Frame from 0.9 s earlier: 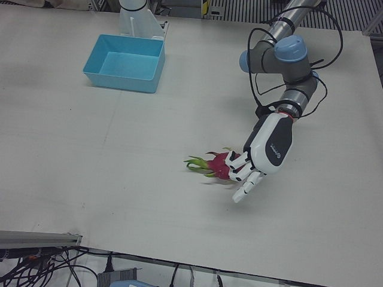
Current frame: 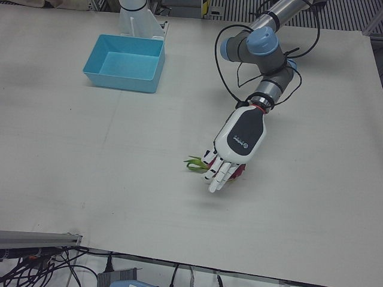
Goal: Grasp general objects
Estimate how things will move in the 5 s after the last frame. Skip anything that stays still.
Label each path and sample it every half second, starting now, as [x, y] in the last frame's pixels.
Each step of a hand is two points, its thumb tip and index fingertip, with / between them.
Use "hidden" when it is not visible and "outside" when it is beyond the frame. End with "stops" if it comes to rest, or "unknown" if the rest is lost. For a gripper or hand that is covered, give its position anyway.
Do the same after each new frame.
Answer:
red dragon fruit with green leaves: [221, 166] [221, 166] [221, 166] [221, 166] [222, 166] [223, 165] [224, 165] [223, 163] [219, 159] [198, 141] [163, 105]
white five-fingered robot hand: [212, 151]/[205, 157] [211, 152]/[197, 166] [210, 153]/[189, 175] [212, 154]/[189, 180] [214, 155]/[194, 180] [215, 155]/[198, 178] [216, 154]/[203, 175] [215, 152]/[203, 172] [211, 149]/[199, 168] [193, 132]/[179, 148] [162, 97]/[145, 109]

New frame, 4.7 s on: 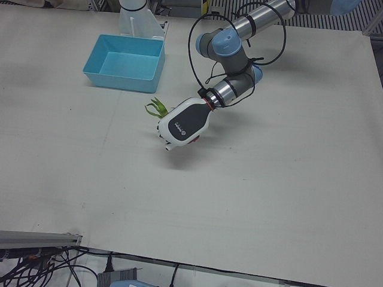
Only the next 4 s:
red dragon fruit with green leaves: [179, 124] [150, 88] [121, 52] [112, 43] [111, 46] [111, 49] stops
white five-fingered robot hand: [177, 116]/[161, 130] [150, 81]/[132, 91] [123, 46]/[103, 52] [112, 30]/[91, 32] [109, 23]/[87, 22] [105, 16]/[83, 12] [131, 52]/[112, 50] [170, 107]/[156, 109] [208, 161]/[200, 168]

